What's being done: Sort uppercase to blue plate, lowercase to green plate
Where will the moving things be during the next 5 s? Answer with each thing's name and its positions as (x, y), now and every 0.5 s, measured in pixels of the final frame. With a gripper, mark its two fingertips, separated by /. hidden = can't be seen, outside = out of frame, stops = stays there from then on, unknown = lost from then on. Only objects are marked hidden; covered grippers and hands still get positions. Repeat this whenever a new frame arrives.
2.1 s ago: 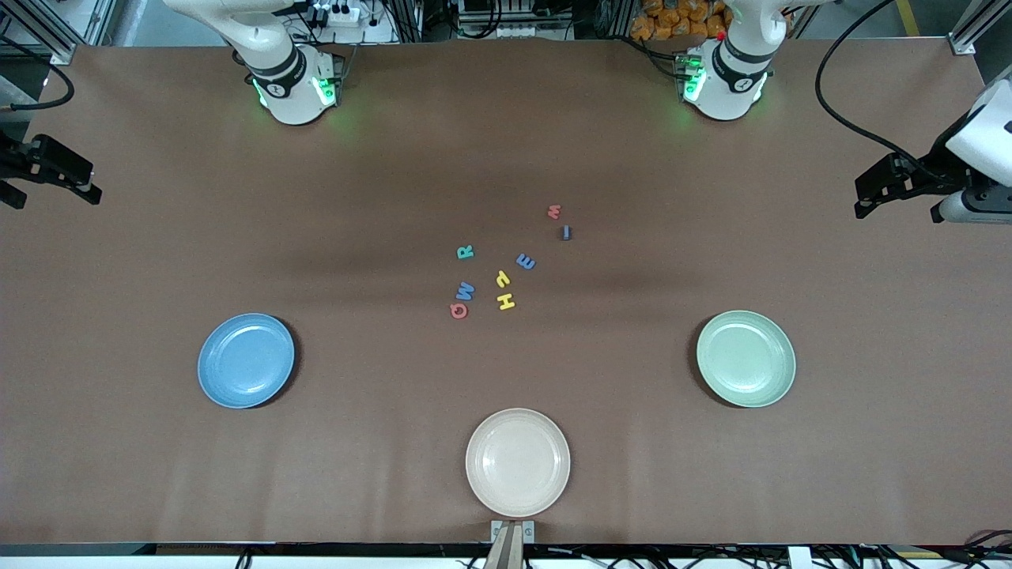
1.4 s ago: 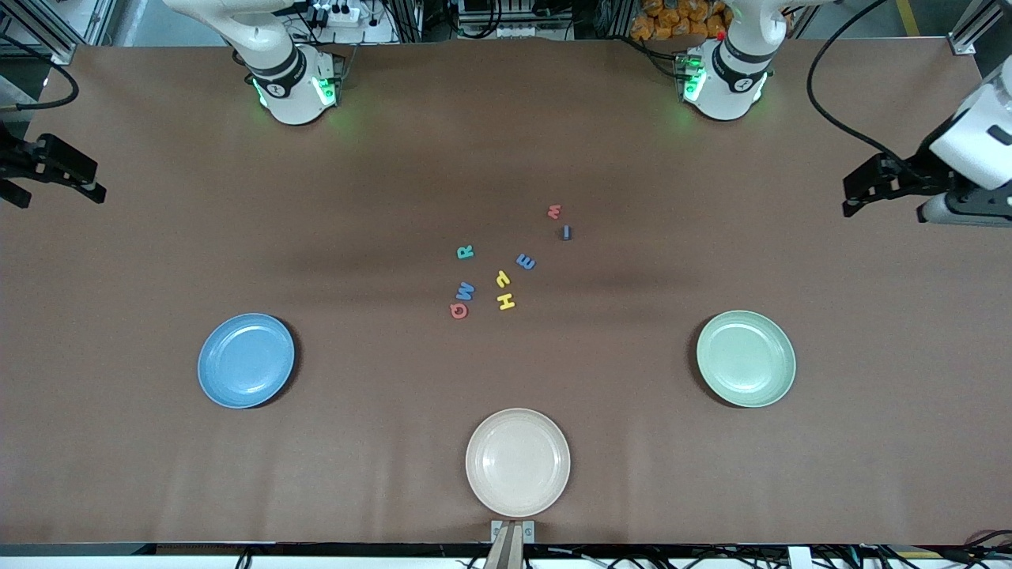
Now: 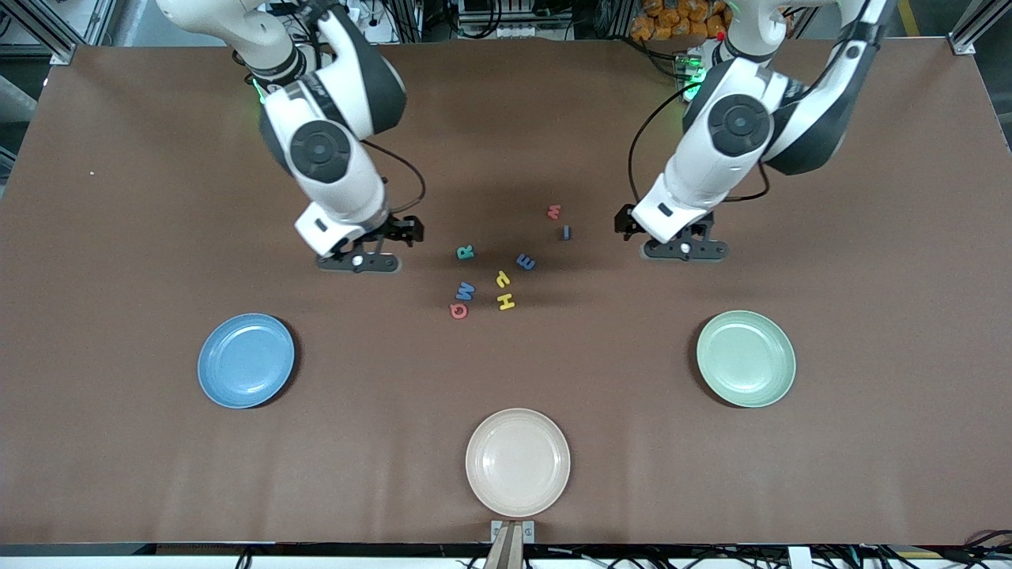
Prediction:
robot's left gripper: (626, 237)/(674, 238) (583, 232)/(626, 231) (567, 234)/(607, 234) (552, 232)/(584, 233) (555, 235)/(581, 235) (557, 234)/(579, 235) (556, 235)/(576, 236) (556, 235)/(576, 236) (557, 237)/(571, 237) (560, 249)/(564, 249) (631, 288)/(635, 287)
robot's right gripper: (361, 240)/(409, 242) (410, 248)/(453, 252) (438, 258)/(478, 259) (438, 261)/(478, 262) (380, 288)/(422, 291) (350, 302)/(392, 301) (351, 301)/(394, 300) (352, 300)/(394, 300) (352, 300)/(394, 299) (353, 299)/(395, 299) (386, 284)/(428, 281)

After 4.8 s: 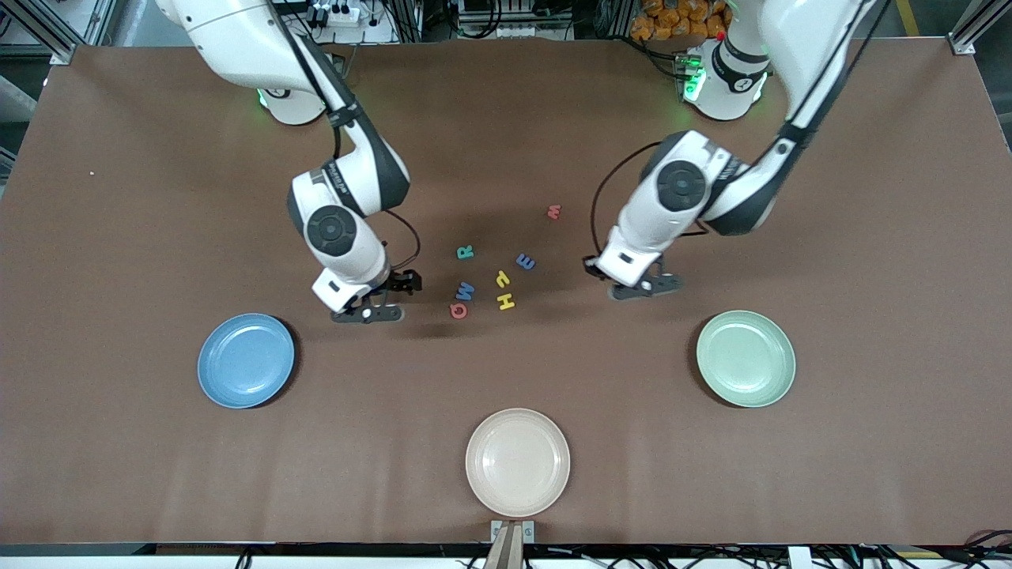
blue lowercase g: hidden hidden (771, 324) (764, 333) (750, 358) (751, 366) stops
robot's left gripper: (599, 275)/(604, 274) (704, 316)/(709, 315) (774, 338)/(779, 337) (768, 342)/(772, 340) (759, 349)/(785, 343) (756, 348)/(793, 341) (722, 318)/(766, 319) (673, 291)/(719, 299) (606, 279)/(648, 294) (543, 259)/(574, 282) (515, 253)/(538, 275)
robot's right gripper: (366, 294)/(408, 292) (429, 262)/(470, 256) (448, 255)/(487, 246) (445, 258)/(483, 249) (444, 258)/(482, 250) (444, 258)/(481, 250) (455, 258)/(471, 254) (439, 266)/(455, 263) (357, 300)/(375, 296) (271, 331)/(288, 324) (229, 360)/(247, 350)

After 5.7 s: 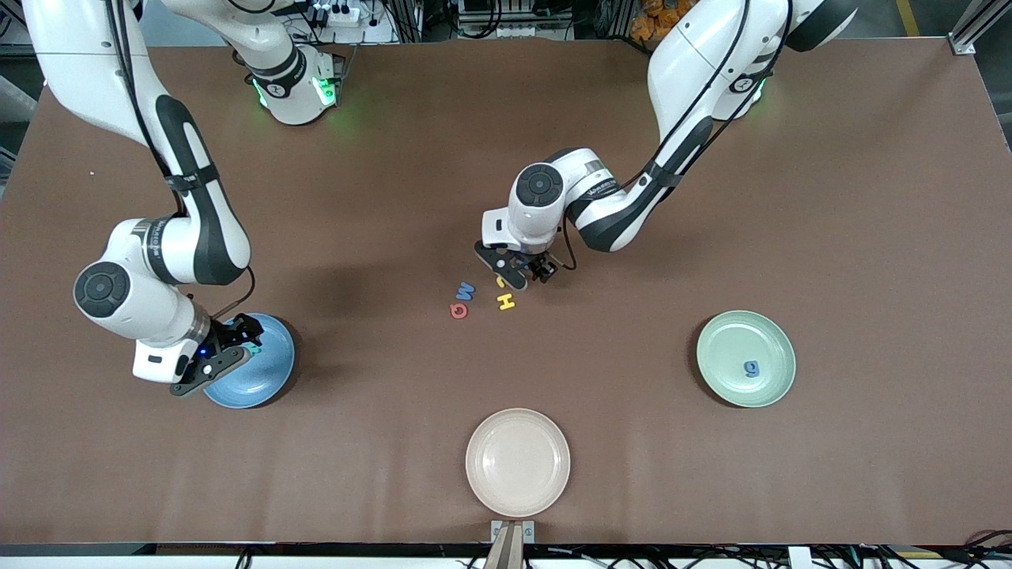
blue lowercase m: hidden hidden (525, 261) (549, 268) (631, 291) (714, 314) (776, 335) (757, 348) stops
robot's left gripper: (513, 256)/(534, 276) (512, 255)/(535, 271) (513, 253)/(535, 266) (518, 256)/(532, 265) (580, 282)/(598, 288) (717, 315)/(737, 319) (777, 332)/(800, 336) (783, 340)/(834, 348) (732, 314)/(785, 327) (665, 293)/(715, 304) (640, 283)/(690, 293)
robot's right gripper: (215, 369)/(257, 344) (221, 367)/(261, 342) (222, 368)/(262, 342) (225, 368)/(265, 342) (271, 363)/(311, 340) (364, 345)/(406, 332) (430, 324)/(470, 315) (436, 319)/(476, 310) (438, 316)/(477, 307) (441, 316)/(473, 308) (449, 315)/(464, 311)

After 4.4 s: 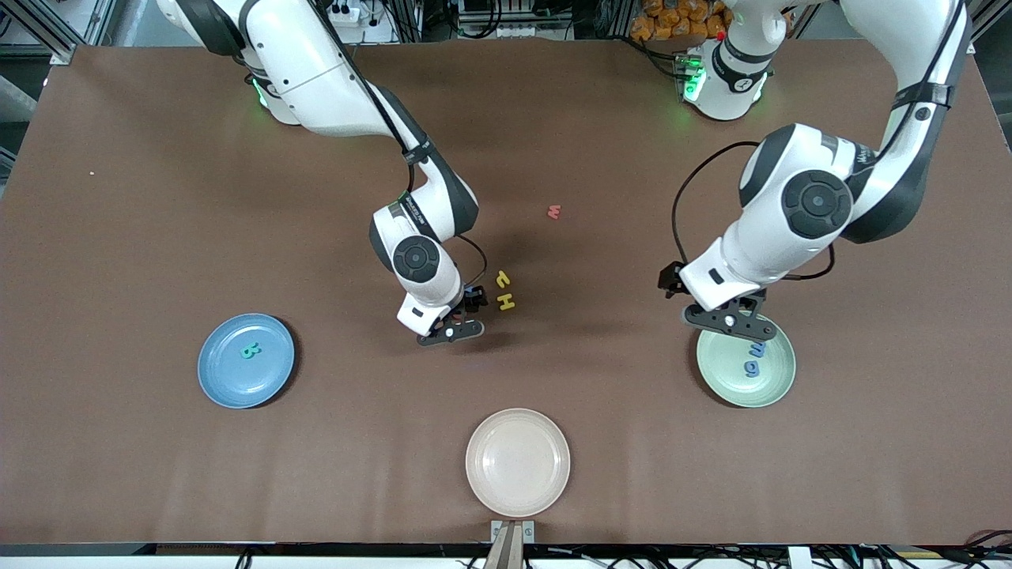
robot's left gripper: (669, 294)/(720, 306) (641, 284)/(691, 294) (598, 260)/(647, 271) (514, 239)/(558, 254) (487, 264)/(529, 262) (483, 286)/(522, 276) (489, 289)/(521, 278) (487, 282)/(515, 272) (492, 283)/(515, 275) (499, 283)/(511, 278) (505, 288)/(517, 283)
robot's right gripper: (440, 315)/(475, 307) (451, 314)/(466, 310) (367, 348)/(383, 345) (261, 364)/(279, 359) (245, 368)/(276, 357) (261, 367)/(304, 351) (265, 366)/(308, 350) (268, 364)/(311, 348) (270, 364)/(312, 348) (274, 363)/(316, 347) (280, 362)/(322, 346)

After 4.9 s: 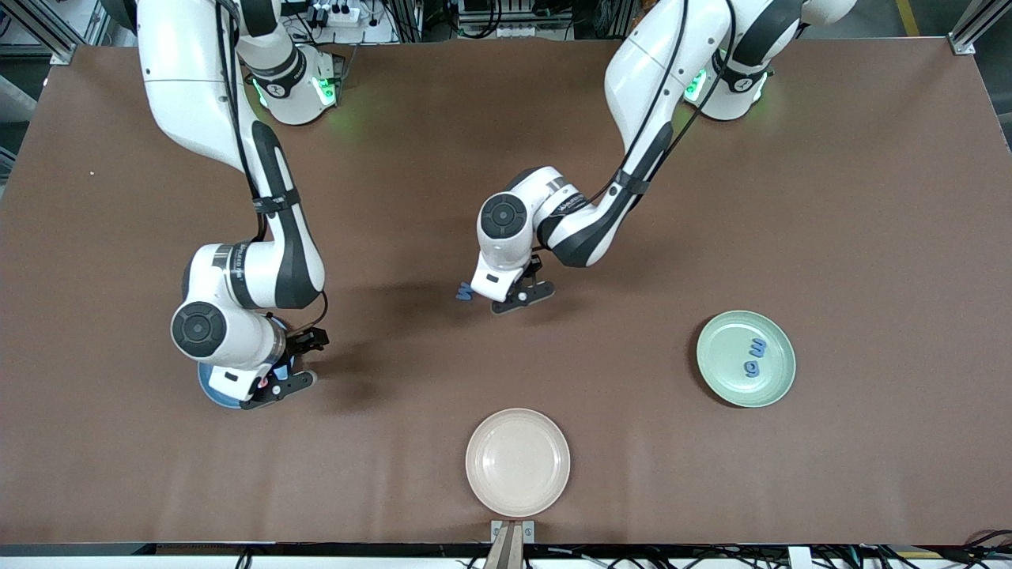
robot's left gripper: (503, 285)/(514, 281) (556, 309)/(570, 305) (669, 341)/(683, 340) (743, 346)/(756, 346) (745, 341)/(761, 342) (734, 343)/(778, 345) (701, 324)/(749, 332) (625, 279)/(672, 288) (569, 236)/(612, 245) (555, 213)/(595, 223) (536, 203)/(575, 210)
robot's right gripper: (277, 363)/(319, 346) (342, 351)/(385, 341) (427, 339)/(470, 333) (482, 311)/(523, 305) (487, 311)/(527, 302) (496, 305)/(534, 295) (494, 305)/(532, 294) (491, 306)/(529, 295) (492, 305)/(525, 295) (501, 304)/(515, 300) (417, 335)/(433, 332)

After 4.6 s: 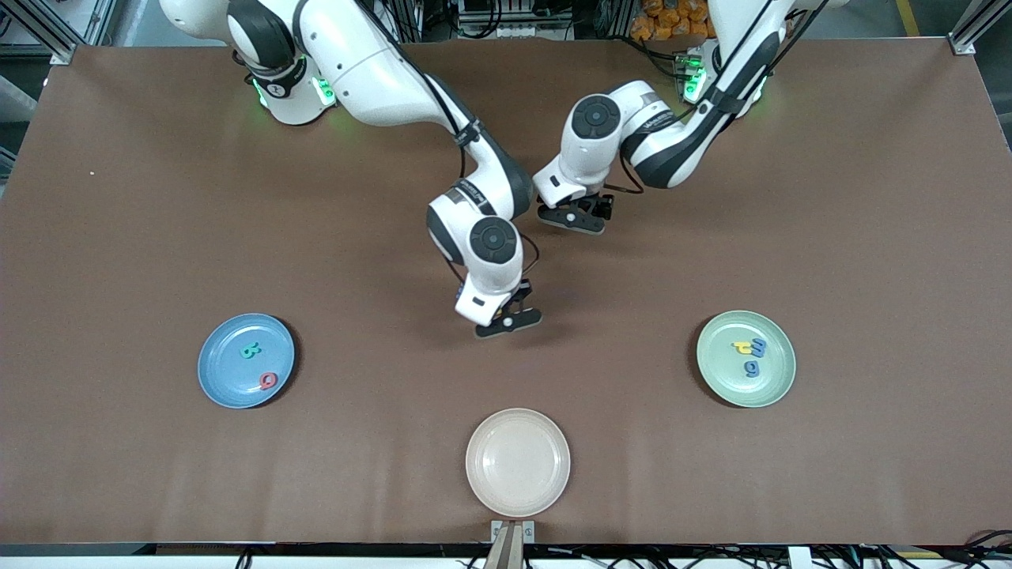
robot's left gripper: (551, 210)/(591, 220) (531, 201)/(569, 209) (532, 203)/(567, 211) (536, 205)/(564, 212) (542, 211)/(554, 214) (587, 262)/(599, 263) (706, 312)/(718, 314) (769, 331)/(782, 335) (763, 341)/(794, 350) (768, 333)/(820, 343) (805, 277)/(871, 285)
robot's right gripper: (491, 309)/(506, 304) (376, 348)/(393, 344) (264, 366)/(280, 358) (243, 369)/(270, 354) (239, 372)/(280, 350) (244, 372)/(284, 350) (274, 367)/(314, 346) (390, 339)/(429, 316) (426, 307)/(469, 306) (442, 293)/(482, 295) (445, 287)/(484, 295)

